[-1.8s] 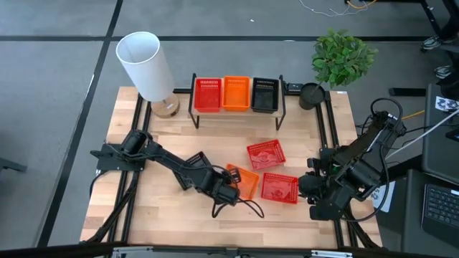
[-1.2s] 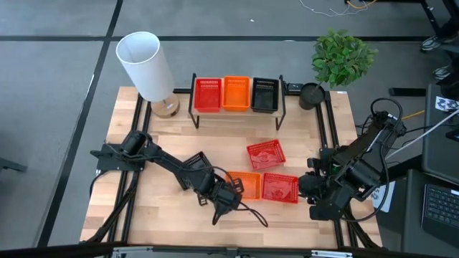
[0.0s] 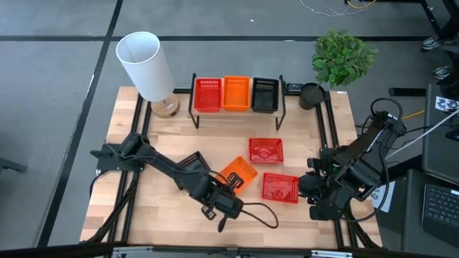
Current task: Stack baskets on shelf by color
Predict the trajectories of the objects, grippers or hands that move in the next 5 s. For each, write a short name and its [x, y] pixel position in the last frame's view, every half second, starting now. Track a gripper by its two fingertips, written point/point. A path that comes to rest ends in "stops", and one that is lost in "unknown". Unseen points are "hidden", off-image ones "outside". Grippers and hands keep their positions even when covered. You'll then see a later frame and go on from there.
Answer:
orange basket: [236, 176] [247, 166] [238, 86] [235, 85] [235, 85] [235, 89] stops
black basket: [189, 171] [189, 171] [189, 171] [189, 171] [189, 171] [189, 171] [189, 171] [189, 171] [189, 171] [189, 171] [201, 176]
robot's left gripper: [232, 196]/[232, 196] [246, 187]/[246, 187] [244, 106]/[244, 106] [243, 94]/[243, 94] [243, 98]/[243, 98] [243, 98]/[243, 100] [243, 102]/[244, 106] [220, 145]/[220, 149] [189, 166]/[189, 171] [165, 159]/[166, 163] [199, 162]/[201, 165]
robot's right gripper: [299, 195]/[299, 187] [299, 195]/[299, 187] [299, 196]/[299, 187] [299, 196]/[299, 187] [299, 196]/[299, 187] [299, 196]/[299, 187] [299, 196]/[299, 187] [300, 197]/[300, 188] [305, 203]/[305, 194] [296, 210]/[297, 201] [292, 215]/[293, 206]

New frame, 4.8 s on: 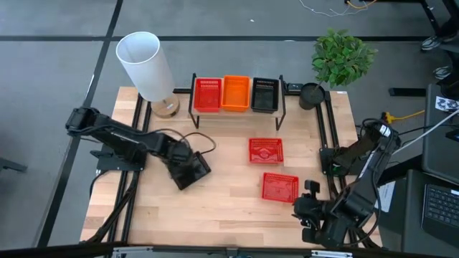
black basket: [189, 171] [217, 185] [221, 184] [256, 168] [262, 164] [262, 164] [262, 164] [259, 165] [256, 166] [255, 161] [261, 133]
red basket: [266, 150] [266, 150] [266, 150] [280, 141] [283, 138] stops
robot's left gripper: [173, 158]/[175, 161] [207, 169]/[207, 171] [202, 198]/[202, 200] [239, 180]/[239, 182] [210, 176]/[210, 178] [187, 163]/[188, 165] [199, 167]/[200, 169] stops
robot's right gripper: [293, 215]/[294, 206] [292, 216]/[292, 207] [292, 217]/[292, 208] [290, 216]/[291, 207] [273, 204]/[275, 196] [260, 196]/[262, 188] [252, 184]/[255, 178] [251, 181]/[254, 175] [253, 179]/[255, 176] [246, 188]/[247, 188] [254, 175]/[254, 175]

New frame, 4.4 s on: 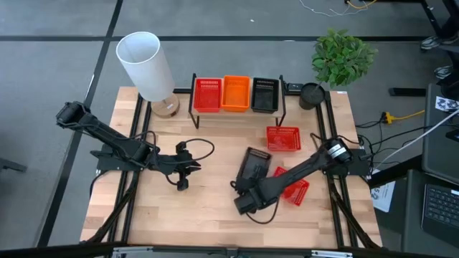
black basket: [253, 167] [260, 139] [266, 110] [271, 87] [269, 86] [267, 88] [267, 91] stops
red basket: [283, 138] [283, 138] [283, 138] [283, 138] [283, 138] [283, 138] [283, 138] [283, 138] [283, 138] [276, 141] [264, 146]
robot's right gripper: [250, 184]/[250, 184] [250, 181]/[250, 181] [263, 136]/[263, 136] [269, 108]/[269, 108] [265, 108]/[265, 108] [265, 106]/[266, 103] [264, 105]/[265, 99] [268, 107]/[270, 101] [273, 119]/[275, 113] [294, 151]/[296, 145] [313, 138]/[319, 136]

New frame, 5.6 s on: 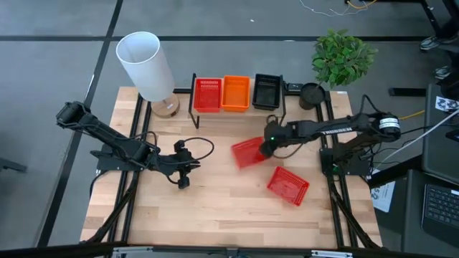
red basket: [250, 152] [234, 160] [231, 160] [240, 155] [241, 155] [232, 155] [217, 155] [209, 114] [205, 84] [206, 86] [207, 90]
robot's left gripper: [201, 163]/[201, 165] [207, 172]/[207, 175] [210, 172]/[207, 178] [217, 166]/[214, 172] [228, 156]/[224, 161] [221, 162]/[219, 165] [213, 178]/[213, 178] [206, 127]/[206, 127] [207, 101]/[207, 101] stops
robot's right gripper: [269, 143]/[273, 140] [253, 153]/[256, 148] [258, 170]/[258, 163] [264, 183]/[264, 176] [270, 196]/[270, 188] [275, 201]/[274, 193] [280, 205]/[279, 197] [282, 203]/[281, 195] stops

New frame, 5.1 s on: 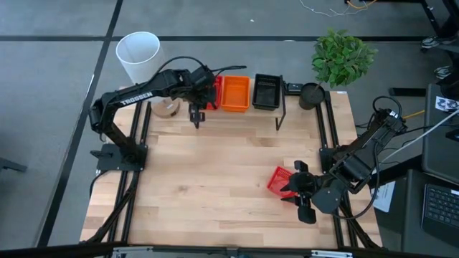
red basket: [288, 186] [288, 186] [288, 186] [288, 186] [264, 177] [248, 172] [248, 172] [248, 172] [249, 172] [243, 170] [229, 157]
robot's left gripper: [207, 100]/[207, 104] [209, 113]/[209, 118] [208, 138]/[207, 142] [211, 150]/[210, 154] [215, 156]/[215, 160] [223, 162]/[221, 165] [232, 161]/[228, 163] [235, 163]/[232, 164] [235, 167]/[232, 167] [234, 178]/[231, 179] [223, 184]/[223, 184]
robot's right gripper: [282, 200]/[282, 192] [284, 202]/[285, 194] [306, 218]/[309, 213] [311, 206]/[316, 203] [274, 188]/[277, 184] [264, 202]/[265, 196] [269, 210]/[269, 203] [272, 211]/[272, 204] stops

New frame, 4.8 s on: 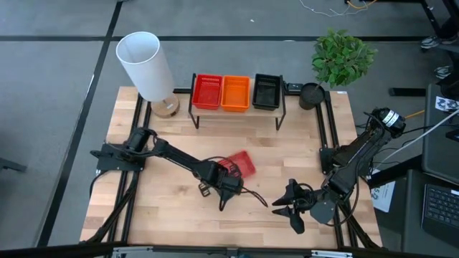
red basket: [236, 167] [219, 142] [205, 113] [203, 78] [205, 86] [205, 89] stops
robot's left gripper: [226, 181]/[226, 181] [221, 186]/[221, 186] [211, 132]/[211, 132] [212, 96]/[212, 96] [214, 100]/[214, 100] [214, 101]/[214, 101] [213, 98]/[213, 101] [217, 87]/[218, 92] [220, 77]/[221, 81] [224, 79]/[224, 83] [225, 95]/[226, 99]

